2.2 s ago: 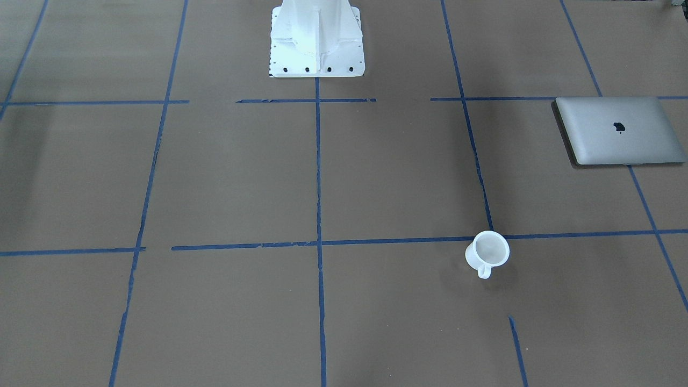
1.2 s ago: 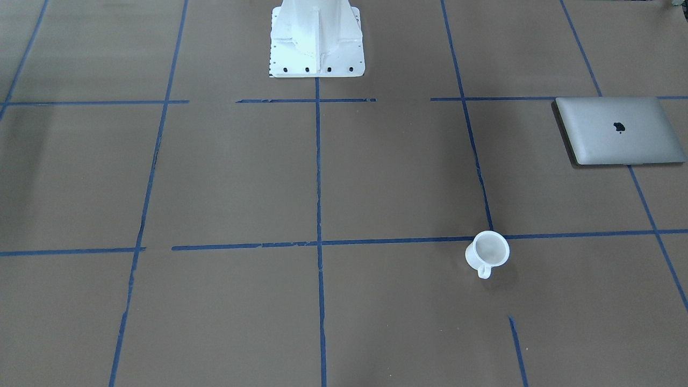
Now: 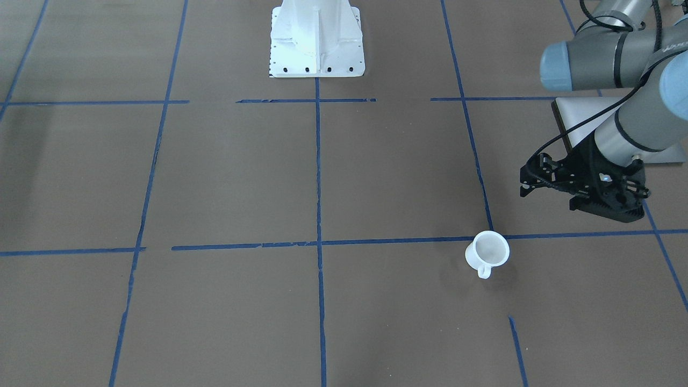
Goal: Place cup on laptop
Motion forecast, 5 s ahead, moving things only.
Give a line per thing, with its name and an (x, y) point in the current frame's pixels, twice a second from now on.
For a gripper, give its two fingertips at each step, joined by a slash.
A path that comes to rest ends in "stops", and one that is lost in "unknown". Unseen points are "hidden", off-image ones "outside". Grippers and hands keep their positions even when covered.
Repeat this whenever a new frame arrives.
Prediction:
white cup: (487, 253) (487, 253) (487, 253) (487, 252) (486, 250) (486, 248) (497, 241) (519, 228) (560, 198) (616, 153) (640, 128)
black robot gripper: (553, 186)/(589, 191) (523, 233)/(560, 238) (496, 259)/(533, 263) (478, 269)/(512, 271) (479, 268)/(502, 269) (480, 267)/(493, 268) (492, 261)/(501, 262) (516, 249)/(525, 250) (559, 219)/(568, 221) (618, 176)/(627, 178) (643, 149)/(651, 151)

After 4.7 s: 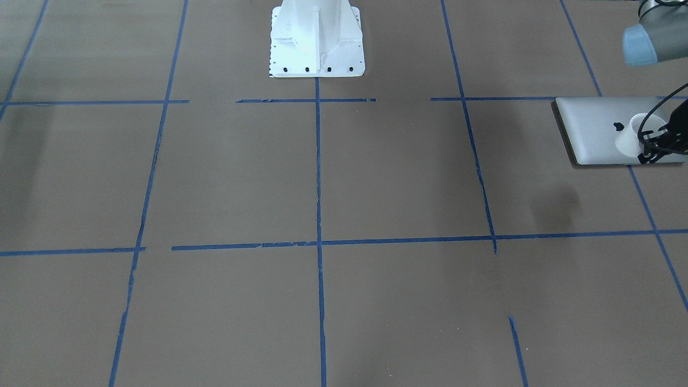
white cup: (639, 135) (640, 123) (642, 112) (640, 114) (638, 117) (636, 119) (634, 120) (632, 121) stops
black robot gripper: (642, 158)/(650, 160) (644, 144)/(652, 145) (646, 130)/(653, 131) (644, 133)/(652, 134) (642, 135)/(650, 137) (640, 137)/(648, 139) (638, 138)/(646, 140) (635, 139)/(649, 140) (630, 139)/(655, 142) (626, 140)/(660, 143) outside

